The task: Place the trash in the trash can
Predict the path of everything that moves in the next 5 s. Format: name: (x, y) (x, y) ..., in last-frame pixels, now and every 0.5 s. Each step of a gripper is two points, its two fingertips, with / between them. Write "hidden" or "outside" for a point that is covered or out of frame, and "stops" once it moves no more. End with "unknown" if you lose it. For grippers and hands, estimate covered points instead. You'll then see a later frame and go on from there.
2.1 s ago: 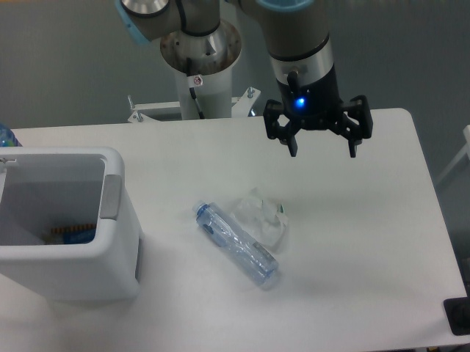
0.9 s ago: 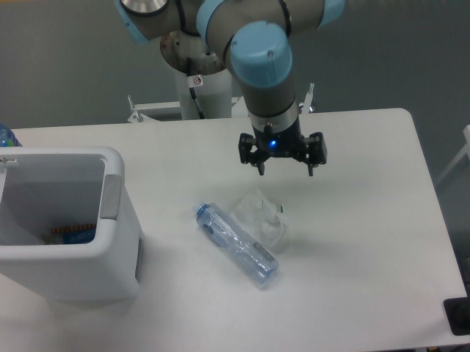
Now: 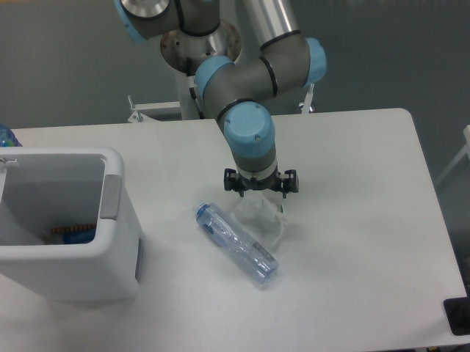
crumpled white plastic wrapper: (261, 219) (261, 219) (260, 219) (269, 219) (302, 219) (304, 222) (220, 228) (106, 221) (35, 208) (36, 200) (81, 226)
gripper: (283, 192)/(244, 191) (284, 202)/(246, 200) (281, 203)/(262, 202) (274, 202)/(273, 202) (313, 192)/(311, 193) (337, 191)/(336, 192) (261, 198)/(259, 198) (137, 199)/(134, 199) (67, 190)/(64, 189) (65, 176)/(52, 172) (100, 183)/(41, 164)

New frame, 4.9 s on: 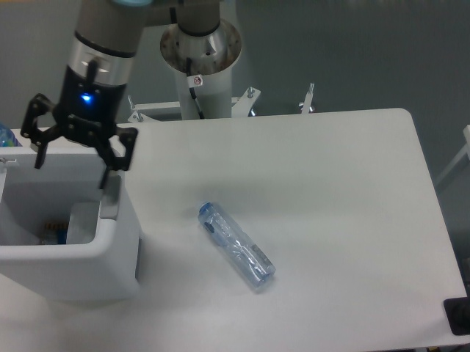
gripper: (95, 183)/(36, 163) (178, 194)/(122, 191) (258, 218)/(212, 231) (280, 239)/(240, 255) (284, 259)/(246, 275) (283, 256)/(247, 273) (283, 261)/(247, 278) (280, 264)/(246, 281) (276, 266)/(245, 280) (273, 267)/(247, 280) (272, 268)/(249, 278)

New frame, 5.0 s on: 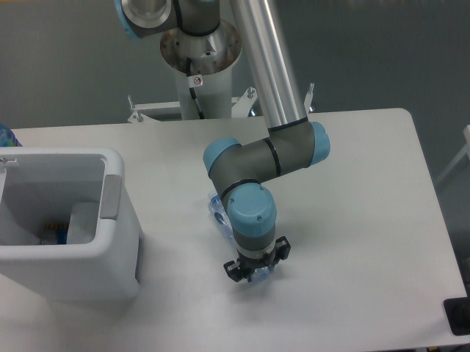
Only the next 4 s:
clear plastic bottle: (239, 240) (240, 238) (231, 235) (221, 231) (200, 226) (137, 218) (71, 221) (48, 227) (84, 231)
gripper: (272, 268)/(249, 278) (272, 268)/(251, 278) (290, 286)/(264, 298) (306, 283)/(272, 295) (245, 250)/(206, 255) (173, 232)/(131, 232) (105, 247)/(60, 244) (80, 262)/(12, 256) (92, 258)/(18, 248)

